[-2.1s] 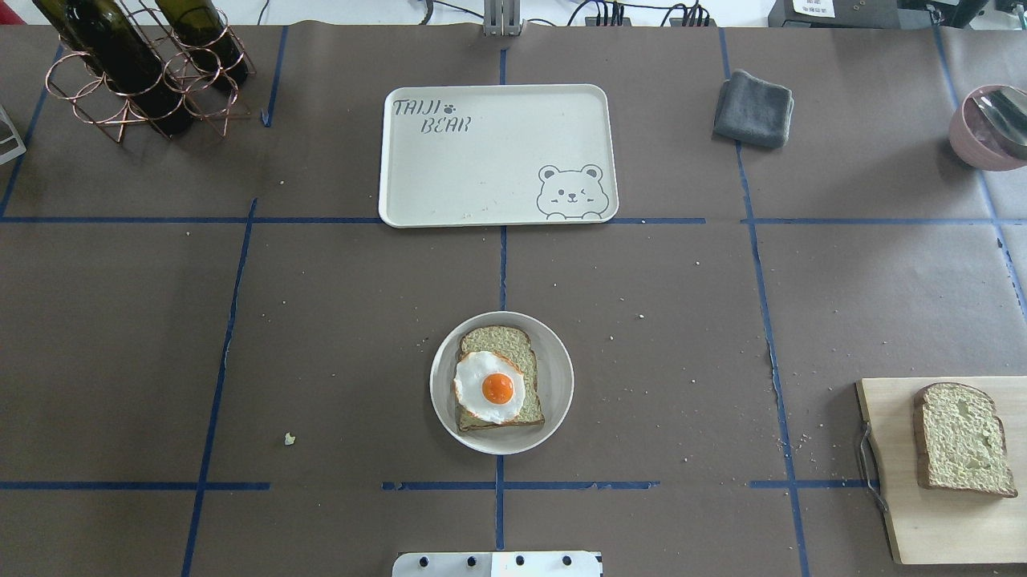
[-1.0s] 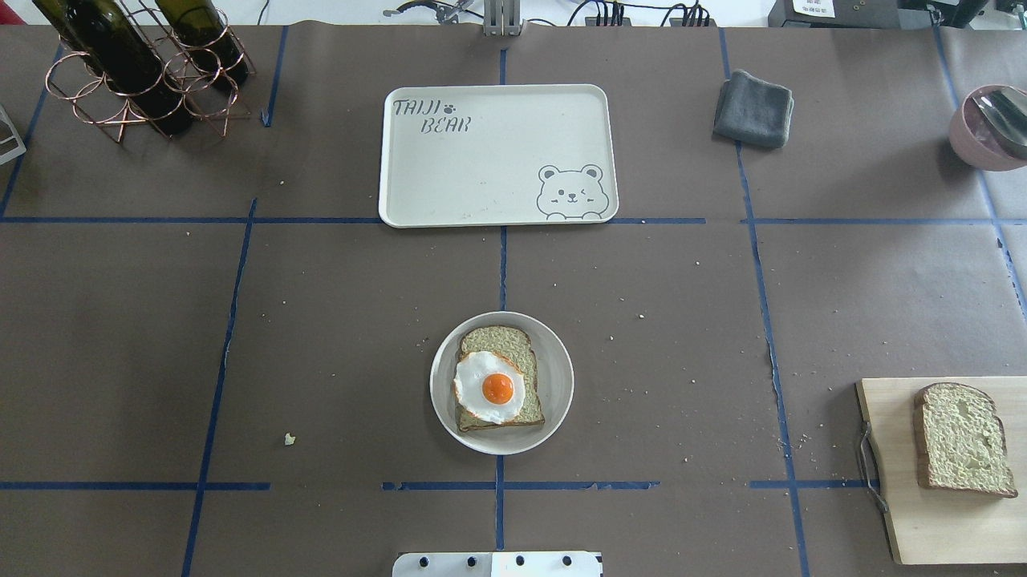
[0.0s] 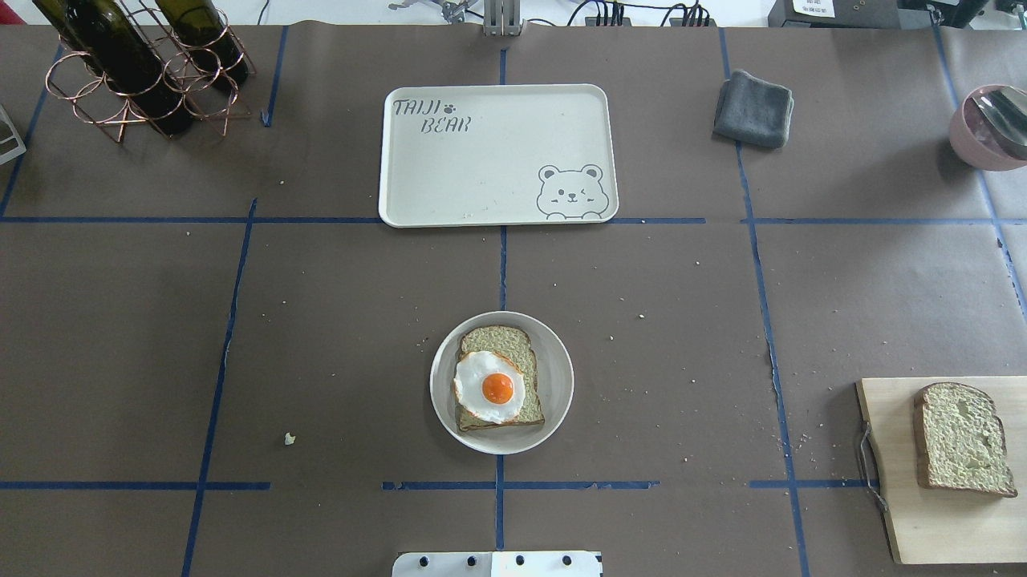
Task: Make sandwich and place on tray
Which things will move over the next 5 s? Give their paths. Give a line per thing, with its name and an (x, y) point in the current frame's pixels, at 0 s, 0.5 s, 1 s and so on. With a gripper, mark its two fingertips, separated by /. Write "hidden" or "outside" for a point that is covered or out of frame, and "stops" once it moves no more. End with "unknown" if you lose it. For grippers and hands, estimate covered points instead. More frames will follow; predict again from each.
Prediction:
bread slice: (964, 439) (964, 439) (964, 439) (964, 439) (964, 439) (964, 439) (966, 440) (972, 444) (953, 442) (919, 420) (815, 348)
robot's left gripper: outside/(36, 168) (94, 180)/(142, 191) (141, 201)/(188, 207) (156, 201)/(204, 207) (156, 202)/(204, 207) (155, 203)/(203, 208) (154, 203)/(202, 209) (154, 201)/(202, 207) (152, 203)/(200, 208) (159, 203)/(207, 207) (210, 213)/(261, 211)
robot's right gripper: outside (994, 305)/outside (983, 376)/outside (969, 418)/(1025, 423) (983, 438)/outside (978, 441)/(1015, 443) (975, 445)/(1009, 447) (983, 452)/(993, 452) (973, 445)/(979, 445) (934, 408)/(939, 408) (823, 340)/(827, 341)

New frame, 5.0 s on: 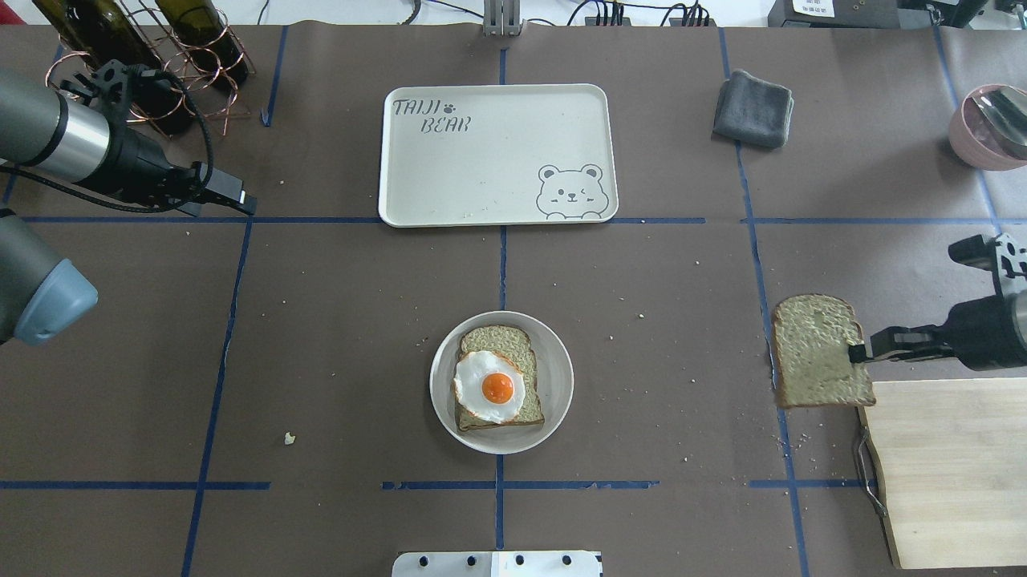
bread slice: (820, 351) (701, 308) (515, 340) (497, 363) (498, 370) stops
robot's left gripper: (208, 212)/(259, 211) (231, 220)/(283, 216) (238, 222)/(289, 217) (239, 222)/(291, 217) (273, 233)/(325, 227) (344, 302)/(397, 295) (398, 363)/(432, 358) (420, 385)/(449, 382) (429, 386)/(446, 384) (433, 391)/(450, 389) (441, 389)/(444, 389)
robot's right gripper: (831, 345)/(834, 345) (679, 300)/(683, 301) (547, 343)/(552, 344) (527, 370)/(532, 370) (509, 361)/(551, 368) (546, 297)/(607, 311) (614, 259)/(680, 266) (641, 244)/(707, 250) (655, 249)/(721, 255) (658, 249)/(724, 254) (664, 244)/(730, 250)

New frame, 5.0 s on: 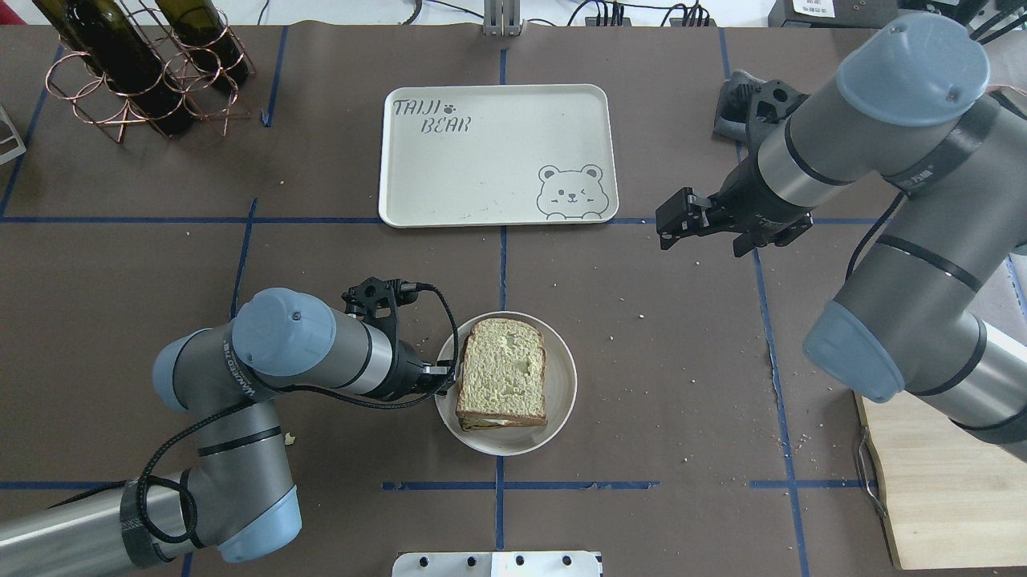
bread slice: (502, 370) (507, 363) (510, 280) (524, 169) (511, 130) (505, 126) (505, 135) stops
white round plate: (505, 383) (508, 376) (512, 297) (530, 187) (515, 145) (507, 141) (507, 149) stops
bread slice: (504, 380) (507, 373) (511, 297) (527, 190) (513, 148) (506, 144) (507, 152) stops
fried egg: (494, 386) (499, 380) (502, 302) (524, 189) (510, 147) (505, 142) (505, 151) stops
robot's left gripper: (441, 389)/(444, 389) (443, 369)/(445, 369) (447, 307)/(449, 306) (472, 225)/(474, 223) (463, 175)/(465, 173) (465, 185)/(467, 182) (445, 203)/(469, 172) (370, 202)/(417, 167) (235, 163)/(298, 153) (76, 141)/(146, 153) outside
robot's right gripper: (663, 244)/(729, 251) (716, 233)/(781, 231) (824, 204)/(888, 187) (944, 186)/(1005, 166) outside outside outside outside outside outside outside

